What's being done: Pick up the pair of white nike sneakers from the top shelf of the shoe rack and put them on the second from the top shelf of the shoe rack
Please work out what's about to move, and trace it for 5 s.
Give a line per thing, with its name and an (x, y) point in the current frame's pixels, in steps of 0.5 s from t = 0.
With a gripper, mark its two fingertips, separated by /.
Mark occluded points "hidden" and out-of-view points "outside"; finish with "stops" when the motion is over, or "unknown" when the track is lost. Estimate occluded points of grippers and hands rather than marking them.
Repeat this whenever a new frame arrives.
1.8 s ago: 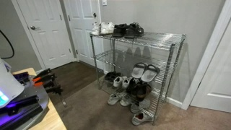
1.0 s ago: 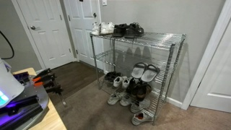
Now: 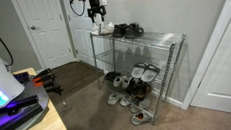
white Nike sneaker (left foot): (99, 29) (99, 29) (99, 29) (99, 29) (99, 29) (99, 29) (99, 29) (98, 29) (93, 25) (90, 22) (88, 21)
white Nike sneaker (right foot): (109, 29) (109, 29) (109, 29) (109, 29) (109, 29) (109, 29) (109, 29) (108, 29) (103, 26) (100, 24) (101, 22)
gripper: (103, 21)/(94, 23) (93, 23)/(85, 22) (92, 24)/(84, 22) (98, 22)/(90, 21) (104, 24)/(96, 24) (107, 27)/(100, 27) (106, 28)/(102, 29) (103, 29)/(103, 29) (97, 23)/(96, 23) (95, 21)/(94, 21) (94, 15)/(93, 15)

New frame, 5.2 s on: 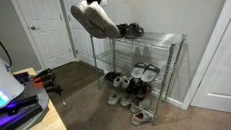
white Nike sneaker (left foot): (87, 20) (88, 27) (95, 36) (101, 40) (101, 41) (98, 53) (99, 56) (100, 55) (101, 54) (101, 55) (102, 58)
white Nike sneaker (right foot): (101, 21) (102, 28) (108, 39) (112, 44) (112, 45) (108, 56) (111, 58) (113, 56) (114, 56) (114, 57) (115, 60)
gripper: (94, 14)/(93, 15) (96, 21)/(94, 21) (103, 34)/(102, 34) (108, 39)/(107, 39) (108, 40)/(107, 40) (104, 52)/(103, 52) (105, 57)/(104, 57) (105, 57)/(104, 57) (107, 54)/(106, 54) (107, 55)/(106, 55) (107, 59)/(107, 59)

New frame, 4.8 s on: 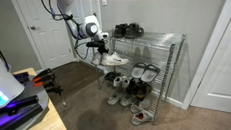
white Nike sneaker (left foot): (100, 58) (104, 59) (105, 58) (109, 57) (113, 55) (114, 56) (113, 57) stops
white Nike sneaker (right foot): (113, 60) (117, 60) (118, 59) (121, 58) (125, 57) (126, 57) (124, 58) stops
gripper: (106, 58)/(106, 58) (109, 59)/(108, 58) (110, 58)/(109, 57) (113, 56)/(112, 56) (117, 55)/(117, 55) (119, 56)/(118, 55) (116, 57)/(115, 57) (117, 57)/(115, 56) (114, 54)/(111, 53) (112, 55)/(107, 53) (103, 59)/(99, 58)

